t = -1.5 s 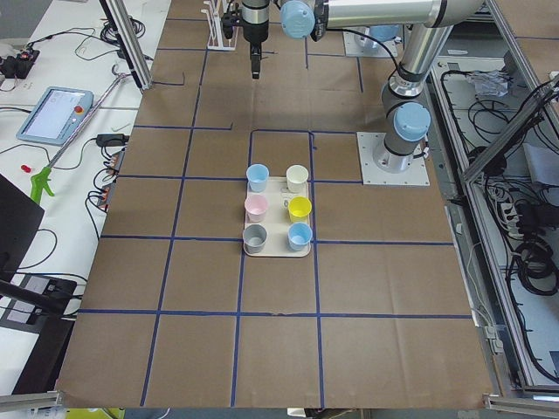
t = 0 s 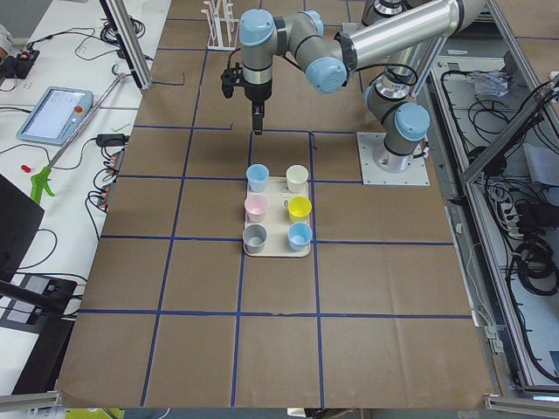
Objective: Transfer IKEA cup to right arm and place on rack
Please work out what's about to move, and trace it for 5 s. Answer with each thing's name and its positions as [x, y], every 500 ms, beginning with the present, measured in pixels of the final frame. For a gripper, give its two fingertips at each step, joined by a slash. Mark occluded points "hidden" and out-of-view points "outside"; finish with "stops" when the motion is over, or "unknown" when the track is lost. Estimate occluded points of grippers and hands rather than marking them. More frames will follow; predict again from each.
light blue cup: [258, 177] [258, 177] [258, 177] [258, 177] [258, 177] [258, 178] [255, 179] [248, 170] [237, 148] [226, 112] [217, 66]
robot's left gripper: [258, 133]/[260, 113] [260, 154]/[261, 133] [263, 167]/[265, 147] [261, 174]/[263, 155] [258, 178]/[261, 158] [258, 176]/[259, 163] [258, 171]/[258, 170] [252, 162]/[252, 161] [241, 140]/[241, 139] [224, 97]/[224, 96] [216, 45]/[217, 44]

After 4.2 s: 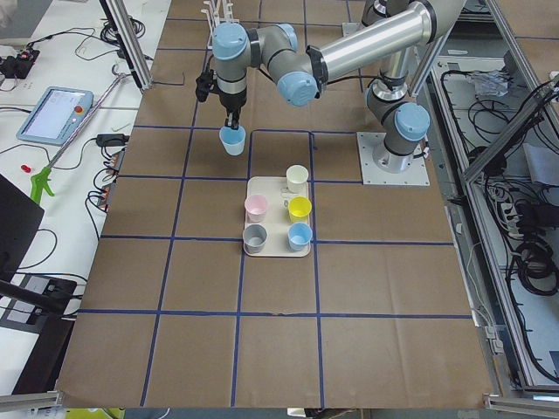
light blue cup: [232, 141] [223, 95] [213, 49] [218, 30] [231, 29] [231, 27] stops
robot's left gripper: [235, 127]/[235, 126] [220, 77]/[220, 76] [216, 32]/[216, 31] [225, 24]/[226, 23] [241, 23]/[241, 23] [243, 23]/[243, 23] stops
robot's right gripper: outside outside outside outside outside outside/[256, 8] outside/[258, 13] [248, 4]/[261, 23] [240, 11]/[253, 29] [230, 12]/[244, 30] [228, 16]/[242, 34]

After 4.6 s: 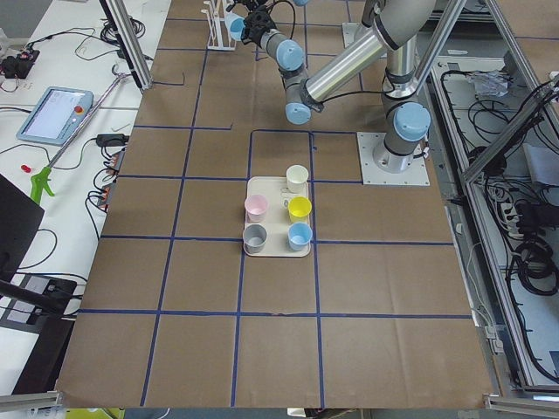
robot's left gripper: [246, 22]/[246, 21] [246, 22]/[246, 21] [245, 22]/[246, 21] [245, 21]/[246, 21] [242, 23]/[246, 19] [234, 33]/[251, 15] [233, 43]/[247, 22] [226, 66]/[229, 42] [241, 79]/[238, 59] [255, 79]/[254, 61] [256, 78]/[256, 61]
robot's right gripper: [229, 13]/[242, 31] [228, 17]/[242, 35] [227, 17]/[241, 34] [227, 20]/[237, 33] [227, 19]/[237, 32] [226, 19]/[236, 32] [217, 11]/[227, 24] outside/[212, 9] outside outside outside

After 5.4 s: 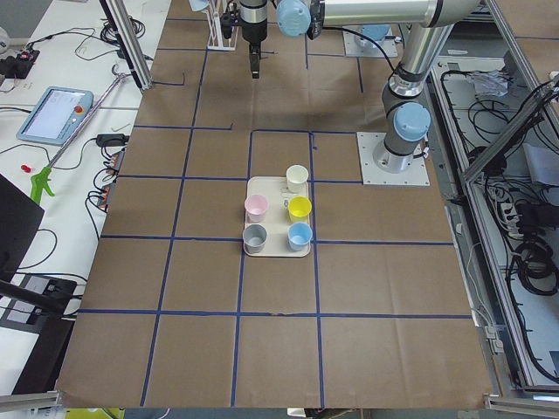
light blue cup: [198, 2] [203, 7] [204, 11] [205, 16] stops
robot's right gripper: outside [197, 2]/outside [198, 2]/outside outside outside outside outside/[213, 4] outside/[226, 14] outside/[229, 16] stops

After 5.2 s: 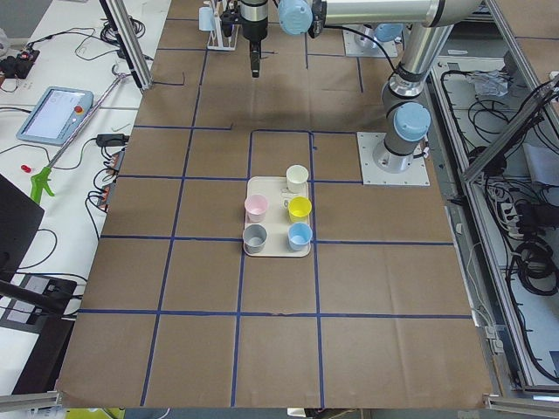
robot's left gripper: [256, 77]/[256, 60] [256, 77]/[256, 60] [256, 77]/[256, 60] [256, 77]/[256, 60] [256, 77]/[257, 60] [256, 77]/[256, 60] [256, 77]/[257, 60] [256, 78]/[257, 60] [260, 84]/[261, 67] [263, 102]/[265, 84] [268, 141]/[272, 121]

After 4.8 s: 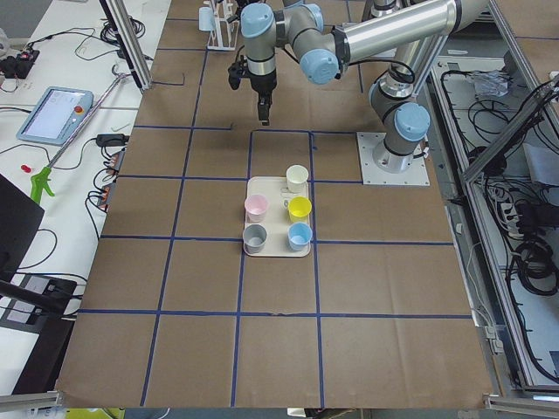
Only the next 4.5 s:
cream cup: [297, 178] [297, 178] [297, 178] [297, 178] [297, 178] [298, 179] [298, 180] [286, 166] [260, 132] [235, 97]
robot's left gripper: [266, 125]/[269, 105] [274, 155]/[277, 135] [287, 165]/[289, 144] [294, 170]/[295, 150] [297, 175]/[297, 155] [300, 176]/[300, 159] [298, 171]/[298, 169] [295, 172]/[295, 171] [268, 147]/[268, 146] [238, 96]/[239, 95]

